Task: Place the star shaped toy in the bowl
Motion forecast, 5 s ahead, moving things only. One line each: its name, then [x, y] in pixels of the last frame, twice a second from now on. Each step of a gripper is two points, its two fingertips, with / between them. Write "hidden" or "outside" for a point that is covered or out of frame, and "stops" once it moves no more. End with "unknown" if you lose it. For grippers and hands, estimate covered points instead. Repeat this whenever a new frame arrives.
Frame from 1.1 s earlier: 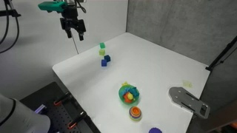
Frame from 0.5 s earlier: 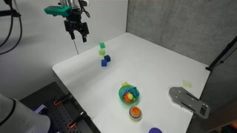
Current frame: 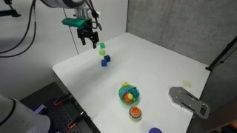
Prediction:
gripper: [94, 48]/[85, 45] [107, 56]/[98, 52] [115, 62]/[107, 58] [119, 67]/[112, 63] [125, 73]/[116, 70] [129, 80]/[120, 76] [130, 83]/[120, 80] [128, 84]/[123, 82] [125, 82]/[125, 82] [125, 80]/[122, 80] [129, 82]/[120, 81]

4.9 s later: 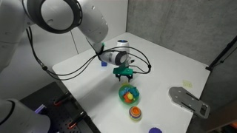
yellow star toy: [125, 85] [125, 85] [125, 85] [126, 83] [128, 77] [128, 81] [128, 90] [127, 96] stops
gripper: [129, 82]/[120, 81] [128, 84]/[120, 84] [126, 84]/[124, 84] [126, 80]/[125, 80] [127, 74]/[126, 74] [131, 76]/[130, 76] [129, 88]/[128, 87] [128, 93]/[124, 92] [130, 90]/[119, 88] [128, 81]/[116, 78] [124, 73]/[114, 67]

